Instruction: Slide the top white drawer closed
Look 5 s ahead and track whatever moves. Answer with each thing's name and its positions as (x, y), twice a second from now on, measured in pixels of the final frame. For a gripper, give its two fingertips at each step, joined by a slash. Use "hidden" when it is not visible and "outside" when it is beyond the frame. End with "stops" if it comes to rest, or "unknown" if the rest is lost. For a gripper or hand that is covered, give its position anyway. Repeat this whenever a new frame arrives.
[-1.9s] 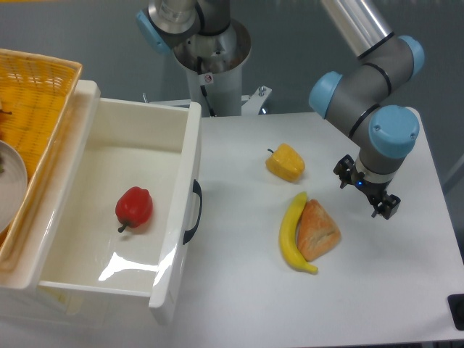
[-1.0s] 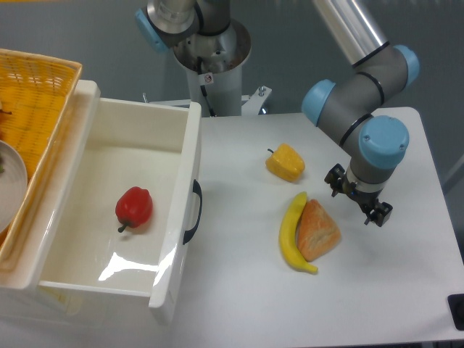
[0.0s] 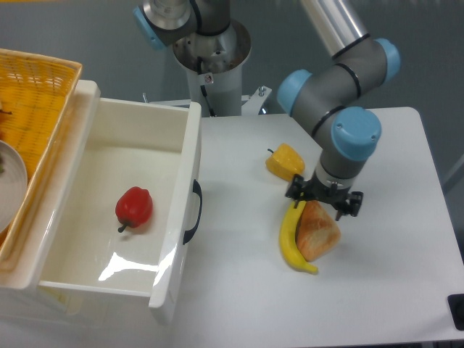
white drawer with black handle: (120, 207) (120, 207) (120, 207) (120, 207) (120, 207) (119, 207) (116, 206) (110, 205) (103, 203) (97, 202) (91, 202)
red bell pepper: (134, 207) (134, 207) (134, 207) (134, 207) (134, 207) (134, 207) (131, 207) (124, 206) (119, 204) (112, 203) (104, 202)
gripper: (336, 213)/(298, 202) (294, 219)/(261, 215) (252, 216)/(236, 212) (235, 215)/(229, 213) (223, 211)/(219, 210) (208, 208)/(204, 207) (199, 207)/(195, 205) (194, 205)/(189, 203) (190, 198)/(185, 196) (181, 197)/(176, 195) (174, 196)/(169, 194)

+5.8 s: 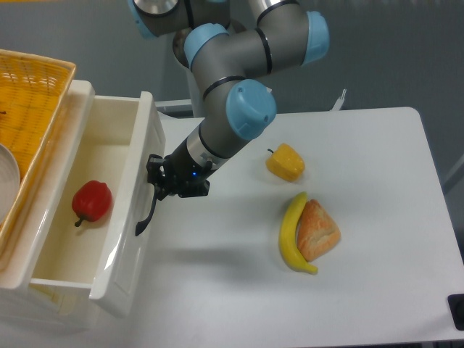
white drawer with black handle: (80, 201) (69, 200) (57, 199) (46, 198) (39, 198) (32, 197) (27, 198) (20, 199) stops
red bell pepper: (91, 201) (78, 200) (65, 199) (56, 199) hidden hidden hidden hidden hidden hidden hidden
white drawer cabinet: (44, 210) (44, 210) (44, 210) (44, 210) (43, 210) (38, 209) (33, 210) (27, 211) stops
yellow wicker basket: (22, 137) (22, 137) (22, 137) (22, 137) (21, 136) (16, 131) (13, 129) (8, 125) stops
gripper: (161, 197)/(155, 194) (148, 195)/(142, 192) (135, 193)/(128, 189) (122, 190)/(115, 186) (116, 188)/(108, 184) (110, 187)/(102, 183) (105, 189)/(97, 185) (97, 191)/(89, 187) (100, 194)/(87, 187) (166, 206)/(133, 194) (265, 210)/(224, 200)

